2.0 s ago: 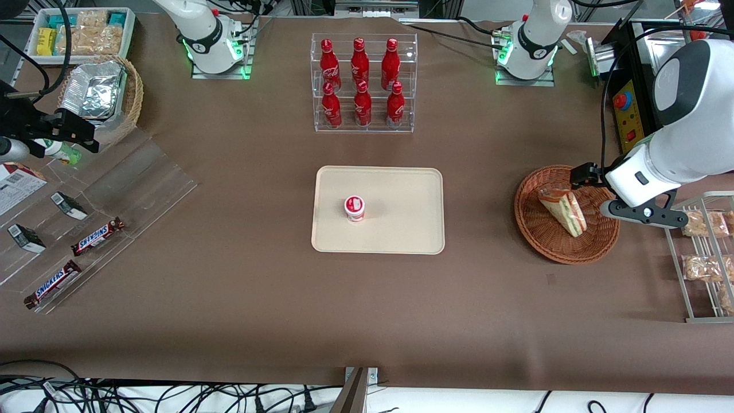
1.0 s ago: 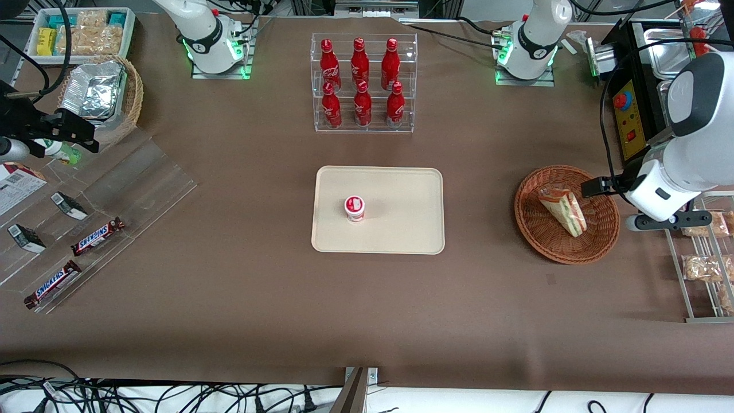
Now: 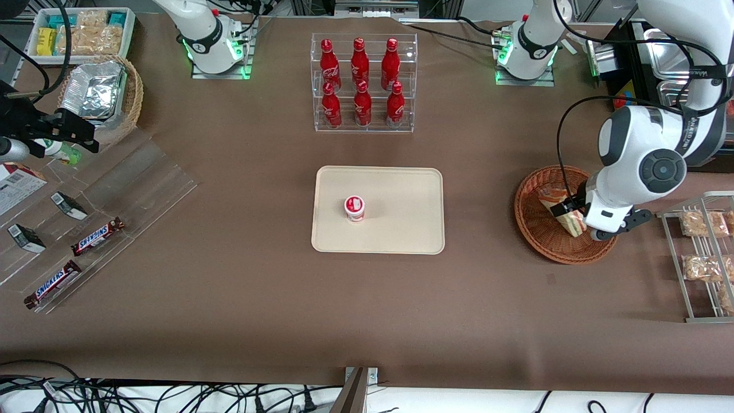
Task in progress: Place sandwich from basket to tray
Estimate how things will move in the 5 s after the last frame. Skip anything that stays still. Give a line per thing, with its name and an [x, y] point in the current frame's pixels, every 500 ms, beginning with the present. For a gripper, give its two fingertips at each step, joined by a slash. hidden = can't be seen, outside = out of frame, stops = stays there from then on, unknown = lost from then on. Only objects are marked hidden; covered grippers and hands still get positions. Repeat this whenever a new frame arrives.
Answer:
wrapped triangular sandwich: [563, 211] [563, 211] [563, 211] [563, 211] [564, 213] [569, 208] [527, 202] [477, 192] [436, 189] [417, 194] [409, 199]
gripper: [557, 210]/[587, 195] [552, 206]/[581, 192] [552, 205]/[578, 190] [558, 200]/[568, 194] [558, 201]/[567, 196] [567, 194]/[578, 190] [527, 182]/[539, 180] [471, 166]/[483, 164] [425, 167]/[435, 165] [410, 174]/[419, 173] [403, 181]/[412, 180]

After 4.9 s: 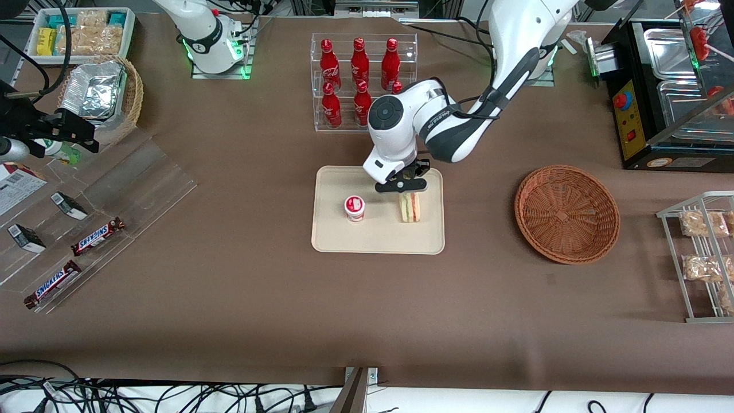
gripper: [404, 180]/[412, 179] [401, 187]/[409, 187] [401, 189]/[411, 188] [402, 189]/[412, 188] [402, 190]/[415, 189] [394, 190]/[424, 187] [410, 190]/[444, 182] [449, 192]/[488, 184] [508, 192]/[552, 189] [583, 185]/[628, 189] [588, 185]/[632, 193]

